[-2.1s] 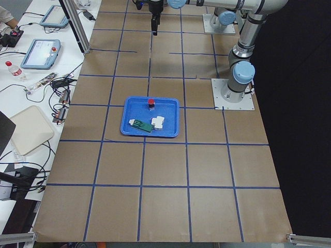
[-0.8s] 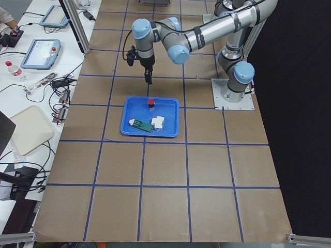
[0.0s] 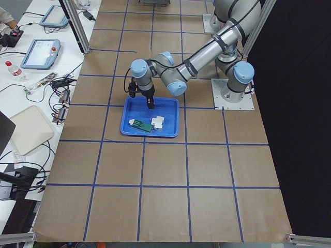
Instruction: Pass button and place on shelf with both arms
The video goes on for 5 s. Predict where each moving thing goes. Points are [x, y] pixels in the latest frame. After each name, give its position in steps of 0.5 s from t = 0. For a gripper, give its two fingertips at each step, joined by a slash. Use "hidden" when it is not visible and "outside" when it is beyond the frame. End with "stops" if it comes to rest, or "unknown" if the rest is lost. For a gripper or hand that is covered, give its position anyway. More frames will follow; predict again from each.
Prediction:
robot's left gripper: [153, 108]/[153, 96] [152, 108]/[151, 97] [152, 105]/[151, 97] [149, 104]/[150, 99] [145, 83]/[147, 77] [146, 41]/[145, 34] [153, 7]/[150, 0] outside outside stops

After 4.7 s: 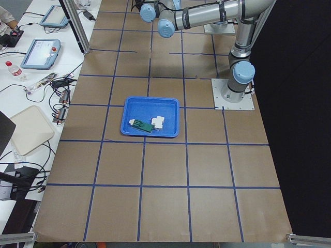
robot's left gripper: outside outside outside outside outside outside outside outside outside outside [156, 1]/outside

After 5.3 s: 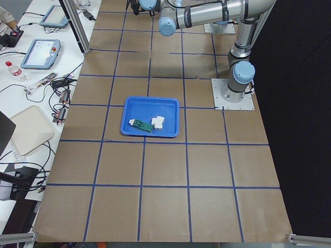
robot's left gripper: [152, 11]/outside [150, 31]/[145, 17] [155, 34]/[154, 23] [160, 34]/[160, 25] [159, 34]/[160, 25] [157, 34]/[158, 24] [157, 34]/[158, 24] [156, 33]/[157, 23] stops

